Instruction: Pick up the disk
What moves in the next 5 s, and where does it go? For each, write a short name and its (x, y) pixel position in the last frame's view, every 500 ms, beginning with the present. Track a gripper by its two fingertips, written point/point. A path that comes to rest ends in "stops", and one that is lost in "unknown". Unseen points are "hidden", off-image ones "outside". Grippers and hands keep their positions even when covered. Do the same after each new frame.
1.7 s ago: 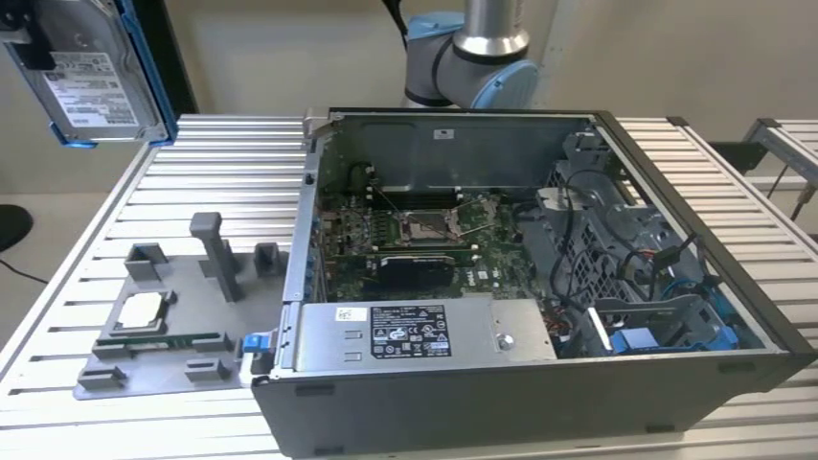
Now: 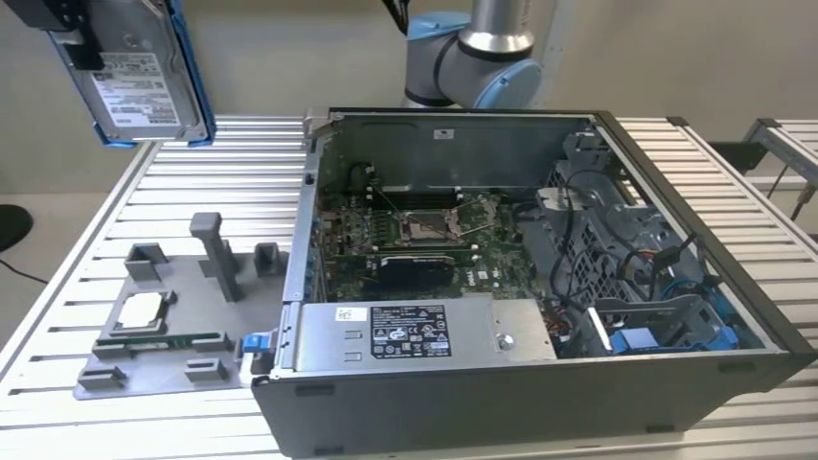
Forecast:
hard disk in blue caddy: (133, 61) (159, 61) (186, 61) (212, 61) (234, 61) (257, 61) (282, 62) (308, 63) (332, 63) (356, 63) (380, 64)
gripper: (108, 61)/(108, 61) (136, 61)/(136, 61) (163, 61)/(163, 61) (189, 62)/(189, 62) (215, 62)/(215, 62) (241, 62)/(241, 62) (266, 62)/(266, 62) (291, 63)/(291, 63) (316, 63)/(316, 63) (340, 63)/(340, 63) (364, 64)/(364, 64)

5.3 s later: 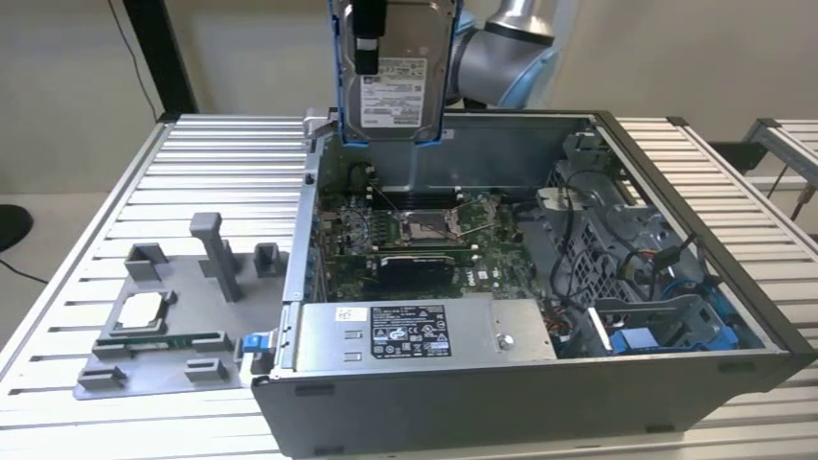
hard disk in blue caddy: (395, 65) (413, 68) (429, 71) (442, 75) (448, 82) (452, 89) (458, 98) (463, 107) (470, 115) (476, 124) (481, 132)
gripper: (378, 65)/(378, 65) (398, 68)/(398, 68) (413, 71)/(413, 71) (425, 75)/(425, 75) (431, 83)/(431, 83) (435, 91)/(435, 91) (440, 99)/(440, 99) (446, 107)/(446, 107) (453, 116)/(453, 116) (457, 125)/(457, 125) (461, 135)/(461, 135)

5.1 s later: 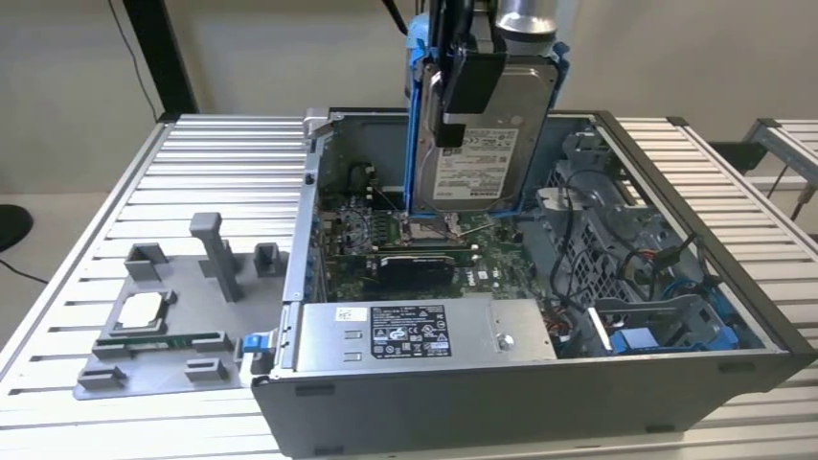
hard disk in blue caddy: (482, 134) (488, 144) (495, 153) (501, 160) (511, 169) (523, 178) (536, 188) (558, 193) (585, 198) (612, 203) (636, 206)
gripper: (462, 137)/(462, 137) (468, 147)/(468, 147) (474, 157)/(474, 157) (481, 165)/(481, 165) (488, 174)/(488, 174) (497, 184)/(497, 184) (511, 192)/(511, 192) (533, 197)/(533, 197) (560, 202)/(560, 202) (588, 207)/(588, 207) (616, 211)/(616, 211)

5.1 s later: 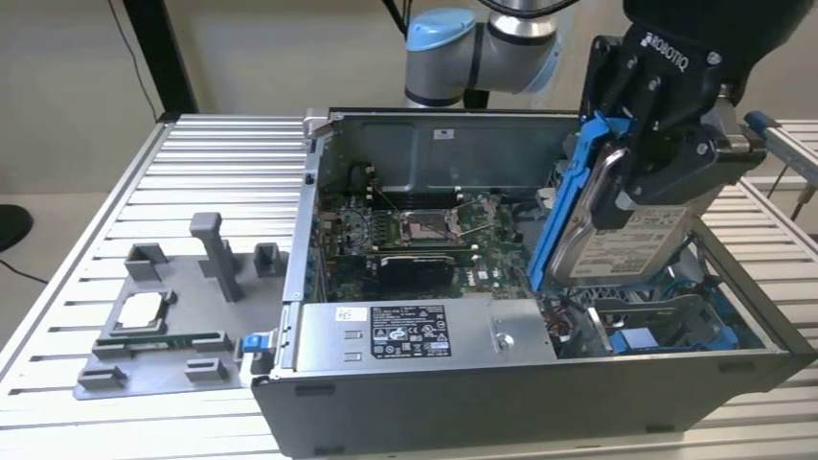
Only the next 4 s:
hard disk in blue caddy: (640, 207) (671, 214) (698, 222) (716, 225) (724, 227) (726, 227) stops
gripper: (621, 212)/(621, 212) (648, 217)/(648, 217) (674, 221)/(674, 221) (694, 224)/(694, 224) (708, 226)/(708, 226) stops

